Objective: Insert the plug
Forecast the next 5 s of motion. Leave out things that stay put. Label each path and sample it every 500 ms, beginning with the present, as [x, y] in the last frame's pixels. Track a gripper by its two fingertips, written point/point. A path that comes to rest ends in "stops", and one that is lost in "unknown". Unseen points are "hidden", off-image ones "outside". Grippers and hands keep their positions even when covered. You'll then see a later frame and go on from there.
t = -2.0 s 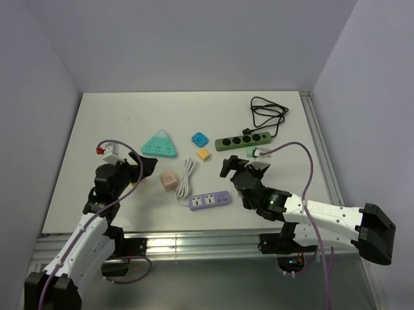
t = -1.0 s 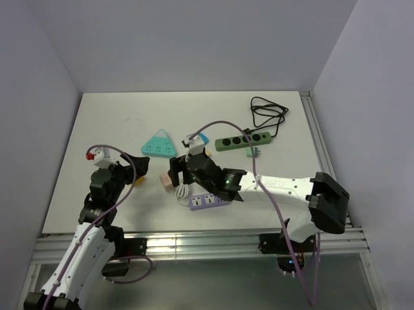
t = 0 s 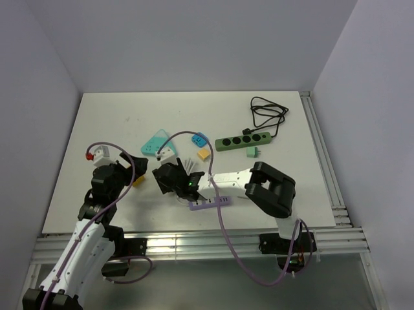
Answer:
pink cube plug adapter: hidden hidden [183, 174] [177, 172] [173, 181] [170, 182] [161, 179] [156, 178] [156, 178] [152, 173] [147, 160]
purple power strip: [210, 202] [211, 203] [220, 205] hidden [221, 206] stops
bundled white cord: [185, 181] [186, 181] [198, 182] stops
robot's left gripper: [130, 169]/[146, 159] [133, 170]/[148, 160] [146, 172]/[160, 163] [151, 168]/[163, 158] [147, 170]/[160, 156] [147, 180]/[161, 165] [151, 181]/[165, 166] [156, 179]/[164, 169] [156, 177]/[164, 168] [148, 172]/[158, 163] [139, 158]/[149, 151]
robot's right gripper: [163, 182]/[176, 175] [163, 183]/[175, 176] [178, 181]/[191, 174] [171, 178]/[184, 169] [170, 188]/[181, 178] [167, 190]/[176, 179] [158, 187]/[167, 175] [153, 185]/[162, 173] [152, 187]/[164, 172] [162, 189]/[177, 172] [165, 190]/[182, 174]

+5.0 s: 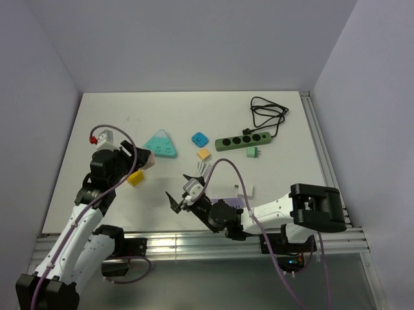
pink cube plug adapter: [147, 160] [144, 148] [148, 149] [152, 144] hidden hidden hidden hidden hidden hidden hidden
robot's left gripper: [138, 157]/[149, 151] [135, 145]/[148, 142] [141, 145]/[154, 145] [144, 136]/[158, 138] [145, 136]/[158, 137] [143, 137]/[156, 138] [141, 140]/[154, 141] [142, 136]/[155, 137] [141, 137]/[154, 138] [142, 135]/[155, 137] [143, 134]/[156, 136]
robot's right gripper: [166, 191]/[182, 174] [176, 195]/[193, 180] [183, 196]/[199, 183] [190, 192]/[207, 181] [191, 182]/[207, 172] [187, 181]/[203, 172] [185, 181]/[201, 172] [183, 181]/[199, 171] [181, 179]/[196, 170] stops

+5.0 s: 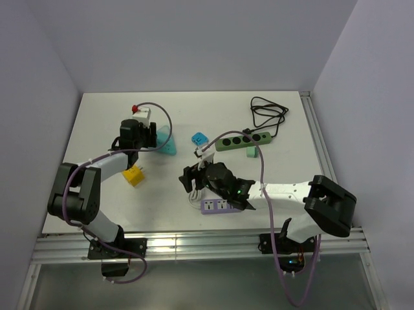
pink cube plug adapter: hidden hidden [147, 138] [147, 138] [146, 138] [148, 138] [157, 144] [170, 153] [177, 158] [180, 159] [181, 158]
teal triangular power strip: [160, 141] [161, 141] [162, 140] [162, 140] [162, 141] [164, 142] [173, 149] [185, 156] [189, 159] stops
small orange plug: hidden hidden [204, 154] [204, 154] [204, 154] [204, 155] [210, 158] [220, 162] hidden hidden hidden
robot's left gripper: [143, 134]/[156, 136] [143, 136]/[155, 137] [140, 135]/[154, 136] [139, 133]/[152, 134] [139, 133]/[152, 134] [139, 133]/[152, 134] [151, 138]/[163, 141] [167, 146]/[177, 152] [175, 151]/[184, 158] [177, 152]/[187, 160] [179, 151]/[188, 158]
robot's right gripper: [179, 177]/[195, 168] [176, 166]/[191, 159] [167, 143]/[181, 140] [166, 133]/[178, 134] [164, 137]/[174, 140] [167, 144]/[172, 146] [177, 153]/[181, 155] [189, 160]/[194, 162] [194, 164]/[198, 165] stops

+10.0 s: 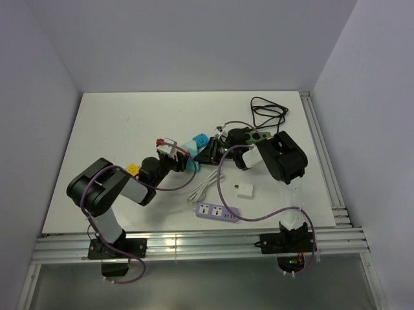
pink cube plug adapter: [182, 157] [184, 156] [183, 157] [182, 158] [184, 157] [189, 154] [190, 152] [191, 153] [191, 153] [191, 154] [191, 157]
teal triangular power strip: [191, 156] [191, 156] [191, 156] [190, 156] [192, 155] [196, 151] [197, 150] [197, 150] [197, 150] [198, 152] [199, 154]
robot's left gripper: [179, 149]/[190, 154] [180, 148]/[192, 153] [179, 151]/[191, 156] [178, 157]/[190, 162] [179, 154]/[191, 158] [183, 149]/[195, 153] [185, 148]/[197, 152] [185, 148]/[197, 152] [185, 148]/[197, 151] [186, 149]/[198, 153] [188, 151]/[199, 155]
robot's right gripper: [195, 159]/[198, 161] [195, 159]/[198, 161] [195, 160]/[198, 162] [195, 160]/[198, 162] [195, 159]/[198, 161] [198, 155]/[201, 157] [200, 153]/[203, 155] [199, 154]/[203, 156] [200, 153]/[203, 156] [198, 153]/[208, 158] [200, 159]/[208, 163]

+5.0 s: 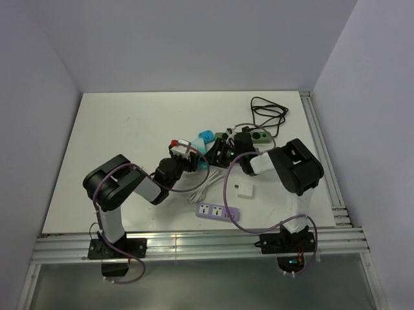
robot's left gripper: [188, 151]/[199, 155] [187, 152]/[199, 157] [188, 152]/[199, 157] [190, 153]/[201, 158] [190, 153]/[202, 158] [191, 153]/[202, 158] [191, 153]/[202, 159] [191, 153]/[202, 158] [191, 153]/[203, 158] [191, 153]/[202, 158] [185, 155]/[203, 164]
robot's right gripper: [200, 159]/[208, 163] [204, 156]/[214, 160] [206, 145]/[206, 145] [195, 141]/[195, 141] [190, 149]/[190, 149] [193, 139]/[193, 139] [194, 152]/[194, 152] [198, 139]/[198, 139] [194, 151]/[194, 151] [204, 141]/[204, 141] [208, 146]/[208, 146]

